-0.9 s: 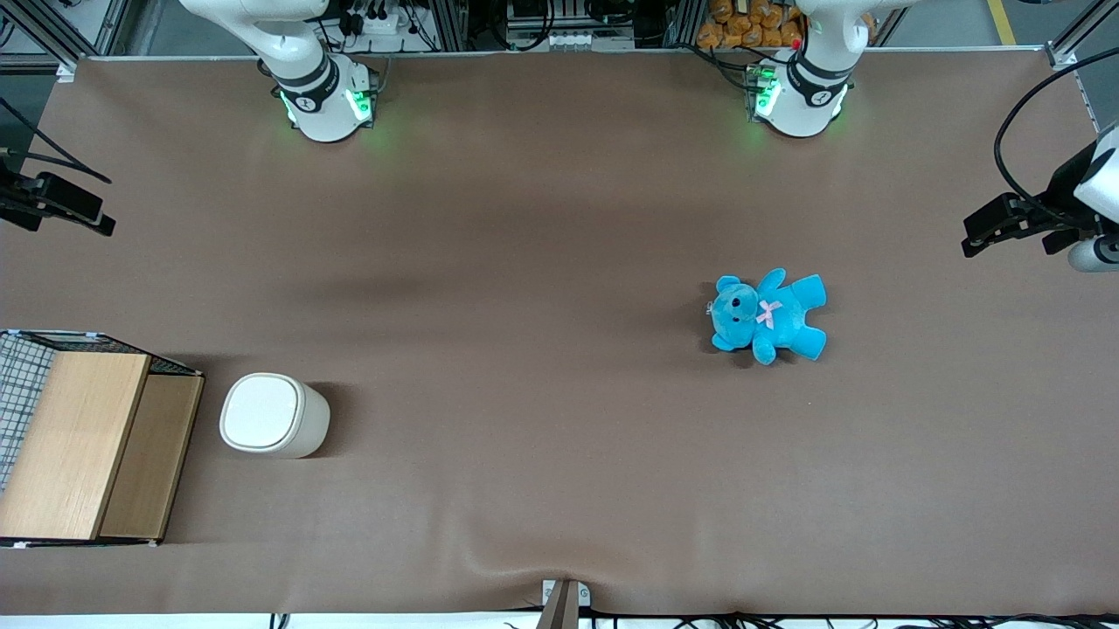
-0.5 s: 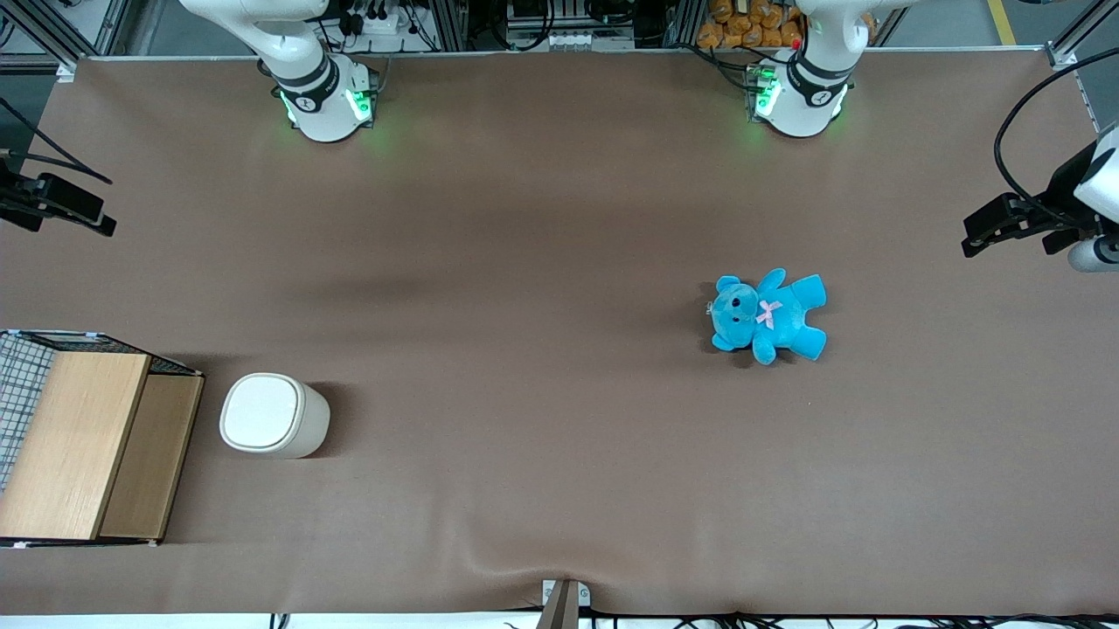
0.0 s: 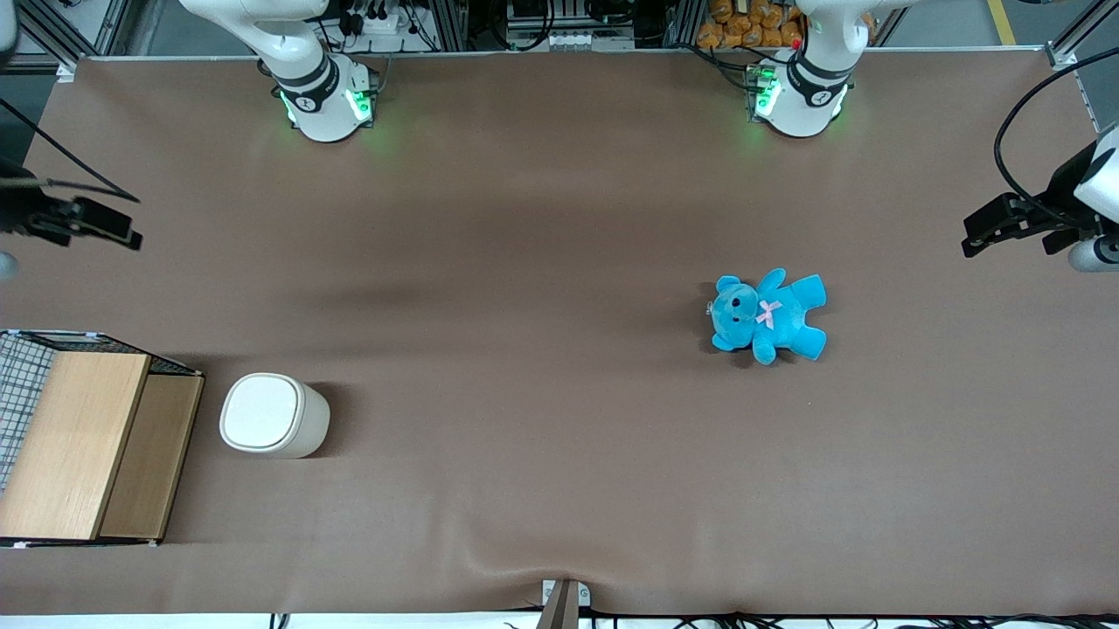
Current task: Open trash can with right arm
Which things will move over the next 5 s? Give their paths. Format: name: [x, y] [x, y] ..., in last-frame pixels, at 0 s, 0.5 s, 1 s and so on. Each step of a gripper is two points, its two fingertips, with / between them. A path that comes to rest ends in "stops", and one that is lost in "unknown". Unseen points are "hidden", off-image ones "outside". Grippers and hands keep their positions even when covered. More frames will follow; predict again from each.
gripper: [74, 240]/[138, 243] [134, 314]/[182, 317] [197, 356]/[200, 357] [225, 397]/[225, 397] [242, 413]/[242, 413] [255, 419]/[255, 419] [252, 423]/[253, 423] [255, 424]/[255, 424] [254, 426]/[255, 426] [254, 411]/[255, 411] [252, 403]/[253, 404]

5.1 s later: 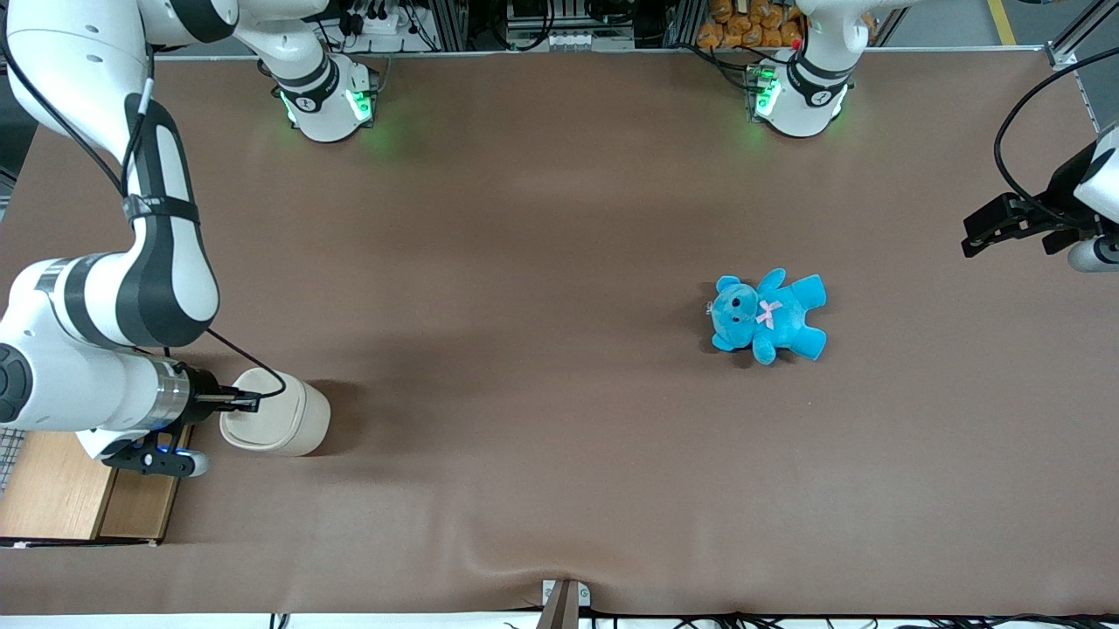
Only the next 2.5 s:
gripper: [256, 400]/[258, 400] [216, 384]/[256, 389] [131, 334]/[191, 343] [74, 262]/[137, 268] [53, 223]/[116, 228] [40, 224]/[106, 228]

